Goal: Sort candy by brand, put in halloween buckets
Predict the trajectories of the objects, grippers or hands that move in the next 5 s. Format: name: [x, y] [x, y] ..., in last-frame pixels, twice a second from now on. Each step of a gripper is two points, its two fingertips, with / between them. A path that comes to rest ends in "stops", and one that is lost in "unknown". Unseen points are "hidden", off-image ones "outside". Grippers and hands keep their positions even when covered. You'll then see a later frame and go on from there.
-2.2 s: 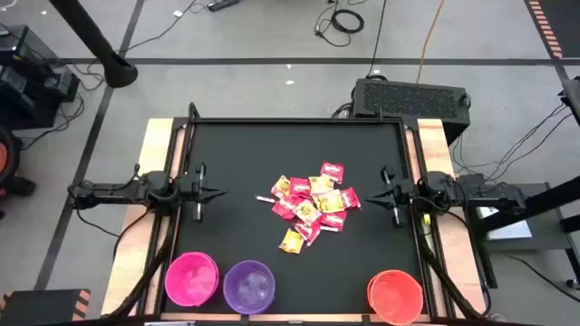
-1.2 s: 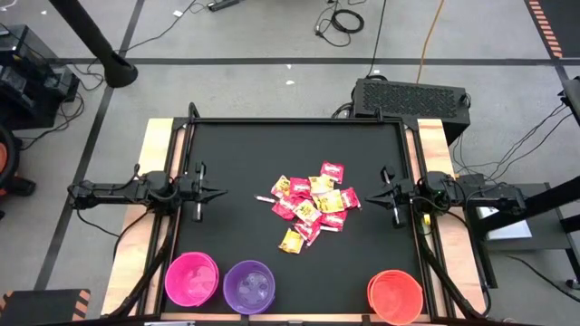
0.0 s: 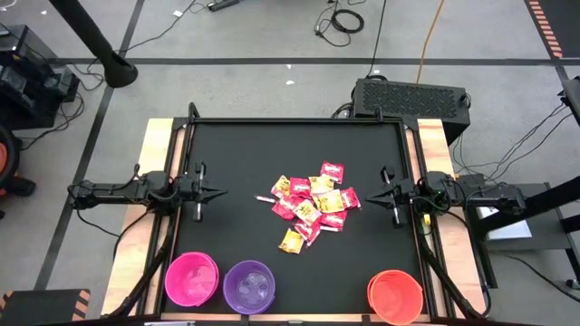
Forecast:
left gripper: [228, 191]/[228, 192] [228, 191]/[228, 192] [228, 191]/[228, 192] [228, 191]/[228, 192] [228, 191]/[228, 192] [228, 191]/[228, 192] [228, 191]/[228, 192] [228, 191]/[228, 192] [228, 189]/[228, 190] [217, 173]/[217, 175] [235, 169]/[235, 171]
right gripper: [364, 199]/[364, 201] [364, 199]/[364, 201] [364, 199]/[364, 201] [364, 199]/[364, 201] [364, 199]/[364, 201] [365, 198]/[365, 200] [370, 190]/[370, 192] [378, 162]/[378, 164] [355, 172]/[355, 174] [341, 181]/[341, 183] [342, 178]/[342, 183]

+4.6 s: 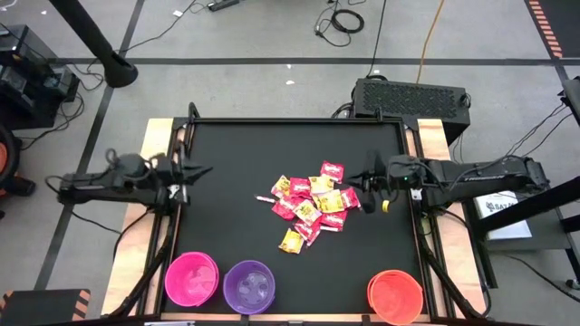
yellow candy packet: [331, 201] [331, 201] [331, 201] [331, 201] [331, 201] [330, 203] [329, 204] [327, 204] [325, 196] [324, 190] [325, 189]
left gripper: [213, 168]/[213, 169] [240, 169]/[240, 171] [253, 188]/[253, 190] [263, 204]/[263, 206] [264, 204]/[264, 206] [264, 204]/[264, 206] [264, 204]/[264, 206] [264, 203]/[264, 204] [265, 200]/[265, 202] [266, 197]/[266, 199] [266, 194]/[266, 195]
right gripper: [341, 181]/[341, 183] [343, 177]/[343, 183] [342, 183]/[343, 193] [339, 187]/[341, 201] [331, 184]/[336, 200] [330, 185]/[336, 201] [331, 187]/[336, 202] [332, 190]/[335, 200] [332, 186]/[333, 190] stops

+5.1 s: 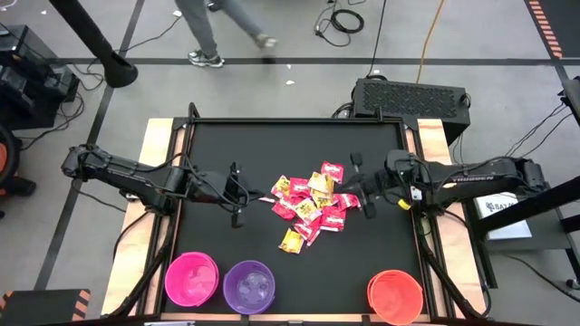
yellow candy packet: [325, 188] [327, 188] [338, 187] [352, 187] [383, 192] [399, 214] [395, 239] [402, 279] [395, 293] [387, 298] [387, 298]
left gripper: [266, 193]/[266, 195] [266, 192]/[266, 194] [267, 192]/[267, 193] [267, 191]/[267, 193] [267, 191]/[267, 193] [267, 191]/[267, 192] [267, 190]/[267, 191] [268, 189]/[268, 191] [268, 188]/[269, 190] [270, 179]/[270, 187] [272, 171]/[270, 182]
right gripper: [333, 188]/[333, 191] [330, 187]/[330, 190] [341, 185]/[341, 188] [356, 184]/[356, 186] [387, 187]/[388, 189] [403, 208]/[405, 210] [400, 235]/[401, 236] [404, 274]/[407, 276] [395, 286]/[403, 291] [380, 273]/[399, 284] [352, 237]/[364, 251]

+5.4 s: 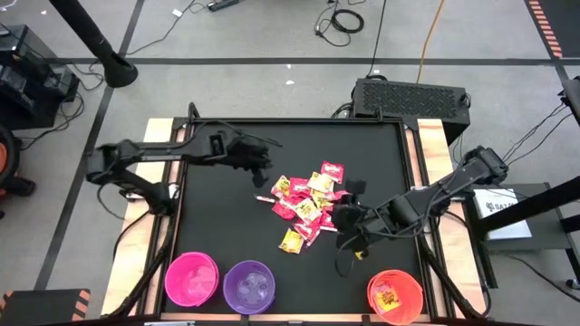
yellow candy packet: [282, 187] [282, 187] [282, 187] [282, 187] [282, 187] [282, 187] [282, 187] [282, 187] [283, 187] [282, 176] [281, 164]
left gripper: [275, 164]/[269, 178] [280, 170]/[273, 185] [285, 176]/[276, 192] [286, 179]/[277, 195] [286, 180]/[279, 193] [283, 179]/[279, 189] [280, 179]/[275, 196] [283, 179]/[275, 197] [284, 182]/[279, 190] [280, 174]/[278, 180] [277, 166]/[278, 170]

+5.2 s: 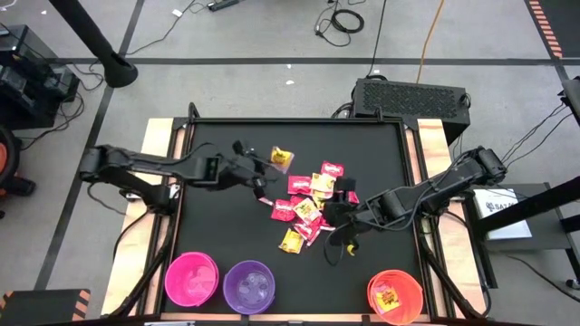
yellow candy packet: [281, 159] [281, 167] [283, 182] [283, 186] [286, 189] [287, 188] [289, 189] [297, 189] [306, 187] [320, 177] [318, 187]
left gripper: [275, 163]/[277, 166] [271, 164]/[273, 167] [274, 179]/[276, 182] [274, 182]/[276, 185] [277, 184]/[279, 187] [277, 183]/[279, 186] [276, 183]/[279, 187] [272, 181]/[277, 193] [268, 179]/[275, 197] [265, 177]/[271, 195] [265, 175]/[270, 193]
right gripper: [321, 206]/[325, 224] [310, 197]/[310, 214] [298, 185]/[293, 202] [297, 181]/[292, 198] [292, 185]/[289, 197] [294, 189]/[292, 193] [295, 189]/[294, 192] [303, 185]/[302, 188] [313, 179]/[312, 182] [329, 171]/[328, 174] [327, 184]/[326, 186]

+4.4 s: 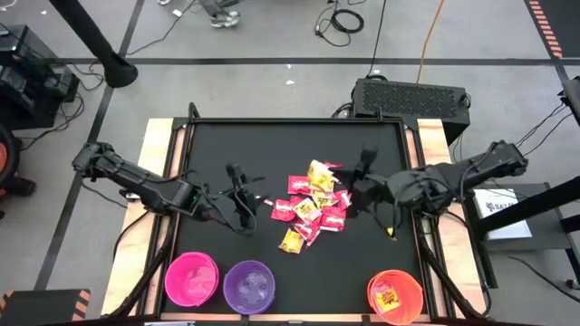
yellow candy packet: [321, 176] [319, 185] [319, 194] [325, 203] [326, 207] [332, 216] [376, 244] [401, 278] [395, 289] [389, 293] [389, 295]
left gripper: [266, 177]/[271, 196] [265, 175]/[270, 194] [265, 174]/[270, 192] [266, 174]/[271, 191] [266, 173]/[271, 191] [266, 173]/[271, 191] [267, 177]/[272, 196] [267, 177]/[272, 196] [273, 177]/[276, 195] [275, 179]/[276, 198] [267, 165]/[273, 182]
right gripper: [329, 168]/[328, 171] [327, 181]/[327, 184] [327, 193]/[326, 195] [332, 200]/[331, 203] [334, 206]/[333, 208] [340, 217]/[340, 220] [380, 242]/[381, 244] [404, 276]/[405, 279] [399, 286]/[401, 291] [385, 283]/[395, 298] [390, 278]/[401, 293]

